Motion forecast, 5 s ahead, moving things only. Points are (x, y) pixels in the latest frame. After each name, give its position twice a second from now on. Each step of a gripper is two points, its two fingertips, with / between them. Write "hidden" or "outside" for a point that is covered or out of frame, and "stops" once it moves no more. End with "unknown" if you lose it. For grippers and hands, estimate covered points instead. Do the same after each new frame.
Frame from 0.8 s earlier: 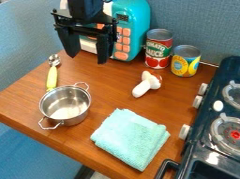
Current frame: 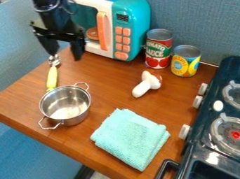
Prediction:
spoon with yellow-green handle: (53, 73) (53, 73) (53, 73) (53, 73) (53, 73) (53, 73) (53, 74) (53, 73) (65, 60) (83, 50) (109, 64)
black robot gripper: (53, 55)/(77, 60) (39, 61)/(63, 68) (32, 61)/(57, 67) (31, 61)/(56, 63) (31, 70)/(56, 69) (32, 82)/(56, 78) (36, 85)/(58, 80) (44, 84)/(58, 80) (55, 68)/(68, 67) (69, 54)/(83, 57) (96, 66)/(108, 71)

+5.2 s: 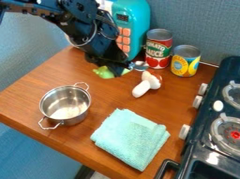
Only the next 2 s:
spoon with yellow-green handle: (120, 70) (139, 103) (146, 112) (146, 110) (145, 109)
black robot gripper: (106, 71)/(118, 76) (126, 102)/(134, 108) (131, 114)/(140, 121) (125, 96)/(138, 106) (118, 79)/(137, 90)

